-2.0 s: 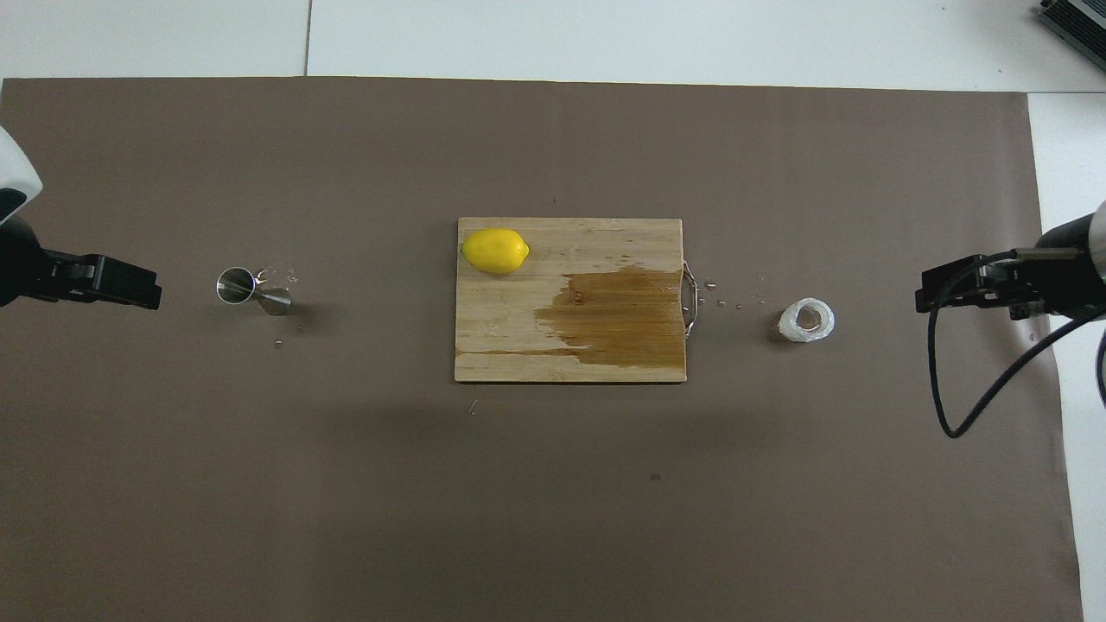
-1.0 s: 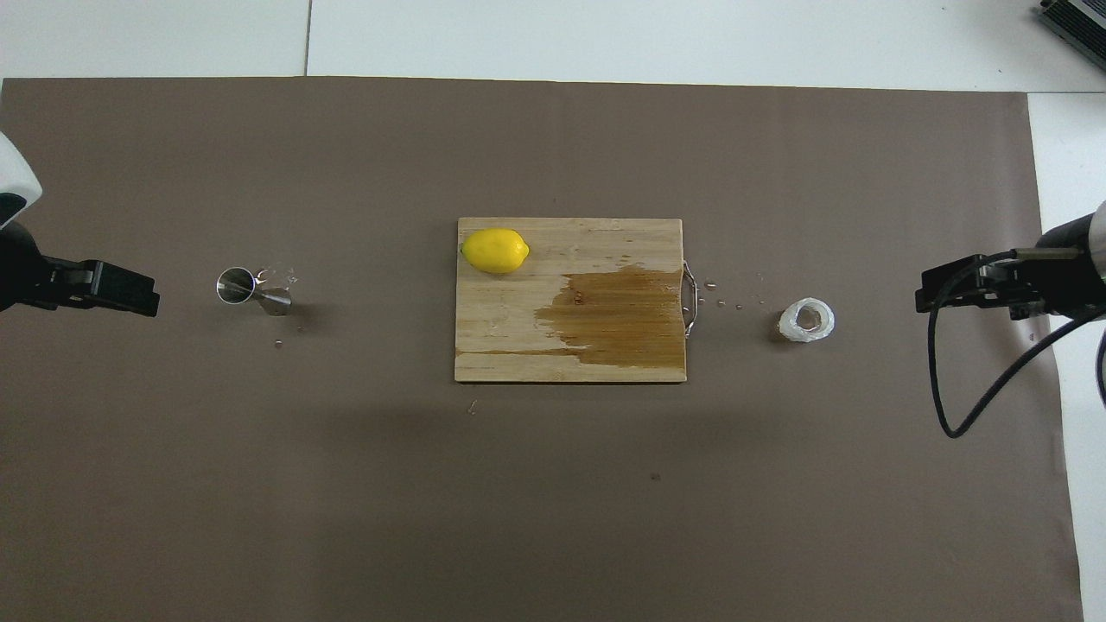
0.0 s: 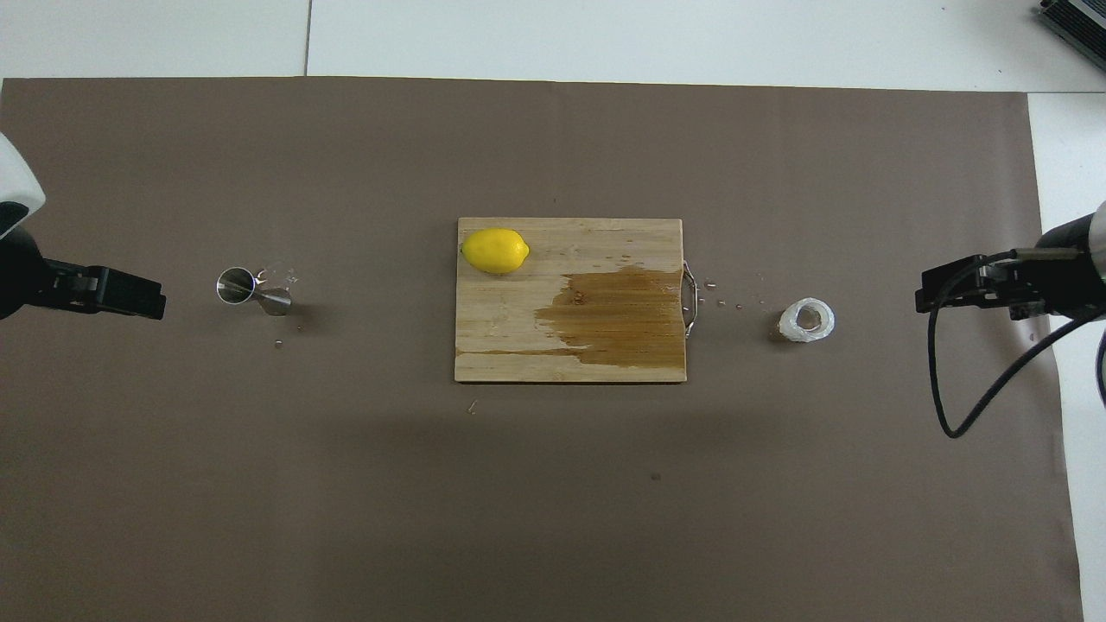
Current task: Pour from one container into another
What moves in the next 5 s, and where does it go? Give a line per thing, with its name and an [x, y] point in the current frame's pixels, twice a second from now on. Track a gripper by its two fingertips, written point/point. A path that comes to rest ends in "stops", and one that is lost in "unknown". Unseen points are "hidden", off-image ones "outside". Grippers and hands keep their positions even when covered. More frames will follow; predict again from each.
robot's left gripper: [152, 305]/[54, 297] [203, 343]/[118, 350] [240, 346]/[173, 371] [261, 340]/[212, 390] [251, 303]/[214, 361] [222, 281]/[193, 348] [231, 264]/[208, 331] [243, 260]/[222, 324] stops

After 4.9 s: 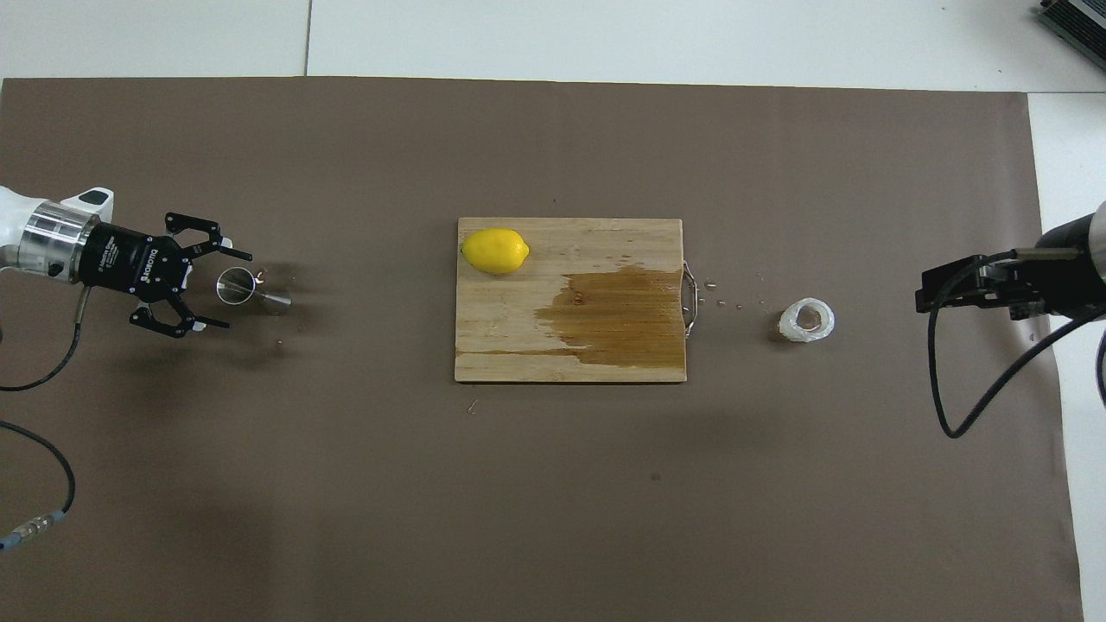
steel jigger: [252, 290] [252, 292] [254, 294] [280, 292] [349, 282] [458, 276] [567, 270] [627, 285] [637, 300] stops
robot's left gripper: [247, 259]/[227, 321] [250, 266]/[234, 316] [253, 276]/[242, 309] [281, 275]/[269, 309] [352, 262]/[336, 298] [489, 239]/[480, 276] [578, 249]/[578, 286] [630, 263]/[638, 298] [639, 279]/[649, 313] [633, 281]/[643, 315] [623, 268]/[641, 332]

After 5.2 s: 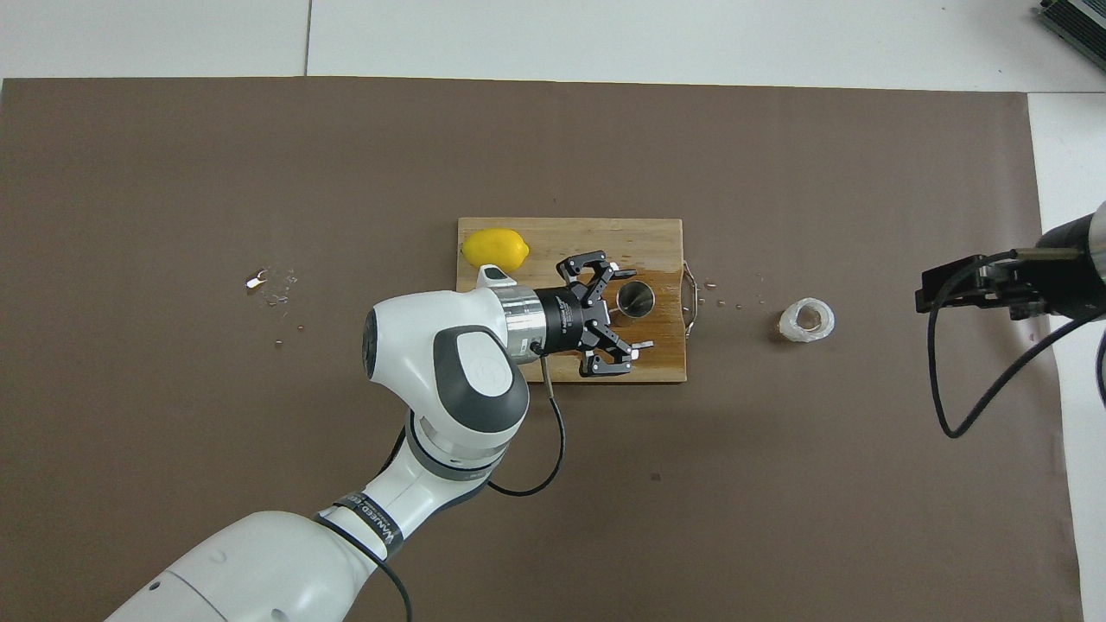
small translucent cup: [805, 321] [805, 321] [805, 321] [805, 321] [805, 321] [805, 321] [805, 321] [805, 321] [805, 321] [805, 319] [797, 300]
robot's left gripper: [630, 271]/[647, 336] [631, 256]/[636, 331] [535, 242]/[523, 322] [458, 246]/[429, 320] [429, 270]/[372, 323] [365, 290]/[289, 312] [247, 287]/[163, 296] [136, 288]/[41, 294] [128, 291]/[29, 295] stops
robot's right gripper: [1013, 307]/[924, 301] [1013, 307]/[924, 301] [1013, 307]/[924, 301] [1020, 324]/[930, 317] [1077, 336]/[995, 360] [1046, 305]/[1005, 364] [910, 275]/[897, 336] [836, 288]/[827, 346] [805, 292]/[799, 349] [794, 300]/[790, 335] [796, 286]/[791, 318]

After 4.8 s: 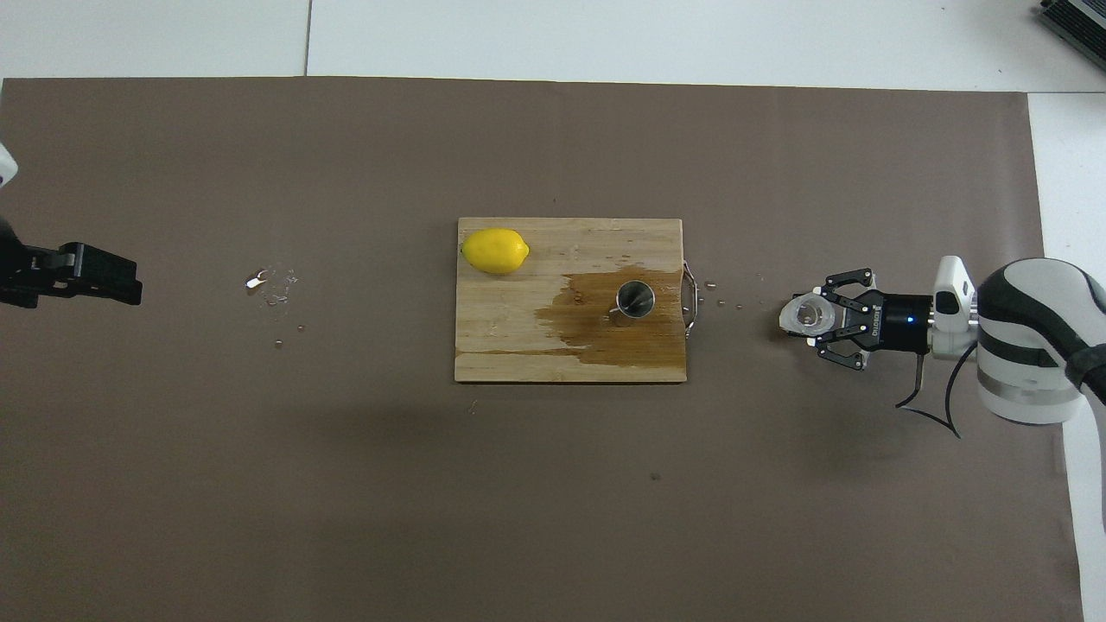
small translucent cup: [805, 316] [787, 281] [747, 276] [706, 272] [685, 278] [674, 291] [671, 297] [669, 296] stops
robot's right gripper: [794, 298]/[791, 330] [776, 265]/[769, 298] [712, 256]/[699, 289] [702, 259]/[688, 291] [695, 262]/[682, 296] [693, 276]/[682, 311] [691, 277]/[680, 313] [690, 277]/[679, 313] [689, 276]/[678, 312] [690, 276]/[678, 311] [679, 279]/[667, 315]

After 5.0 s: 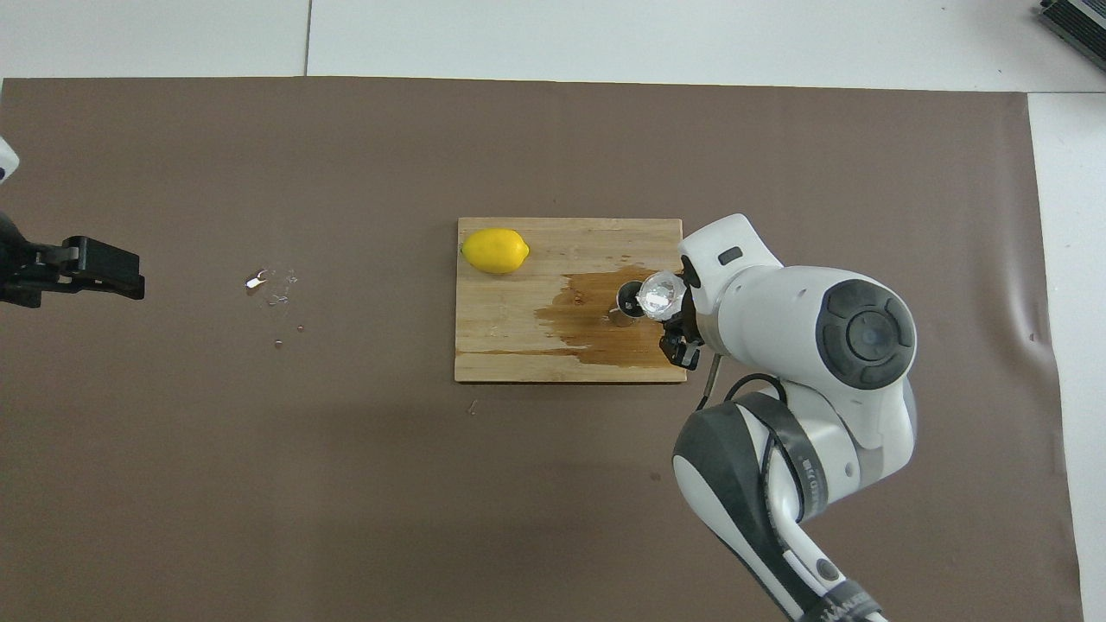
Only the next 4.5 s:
small translucent cup: [660, 295] [712, 269] [793, 263] [813, 295] [810, 314] [805, 321] stops
robot's right gripper: [678, 280]/[666, 315] [714, 252]/[703, 289] [788, 247]/[778, 283] [808, 280]/[801, 312] [804, 300]/[798, 331] [794, 296]/[786, 342] [815, 286]/[803, 346] [826, 310]/[801, 362] [882, 343]/[824, 369] [916, 340]/[840, 332]

